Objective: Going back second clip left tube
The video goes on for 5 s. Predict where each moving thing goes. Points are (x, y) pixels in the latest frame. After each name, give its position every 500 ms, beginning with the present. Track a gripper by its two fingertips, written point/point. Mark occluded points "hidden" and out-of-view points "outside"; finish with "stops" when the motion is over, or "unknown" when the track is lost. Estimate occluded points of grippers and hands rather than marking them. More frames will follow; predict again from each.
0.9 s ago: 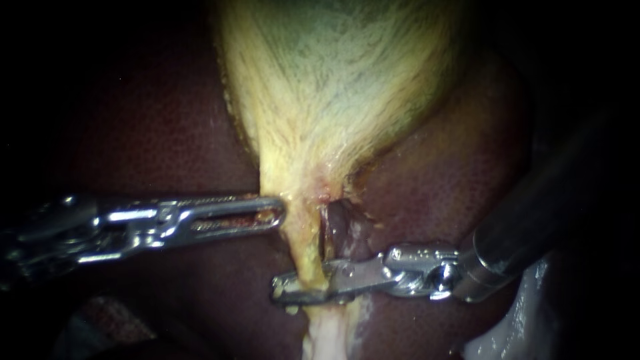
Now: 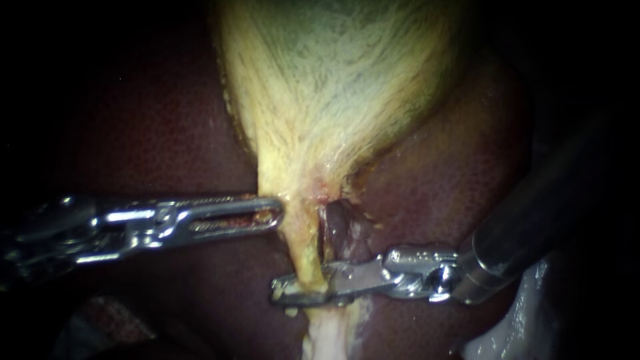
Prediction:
left gripper: (284, 209)/(281, 216) (276, 211)/(274, 218) (272, 214)/(269, 221) (271, 215)/(268, 222) (271, 215)/(268, 222) (271, 215)/(268, 222) (270, 214)/(267, 221) (271, 211)/(268, 218) (283, 206)/(280, 214) (299, 203)/(295, 212) (308, 201)/(304, 211)
right gripper: (274, 283)/(273, 301) (282, 274)/(281, 318) (289, 254)/(281, 311) (274, 259)/(276, 316) (281, 255)/(283, 312) (295, 247)/(293, 305) (327, 235)/(335, 293) (367, 219)/(375, 281) (379, 213)/(386, 276) (383, 214)/(390, 276) (385, 214)/(392, 276)

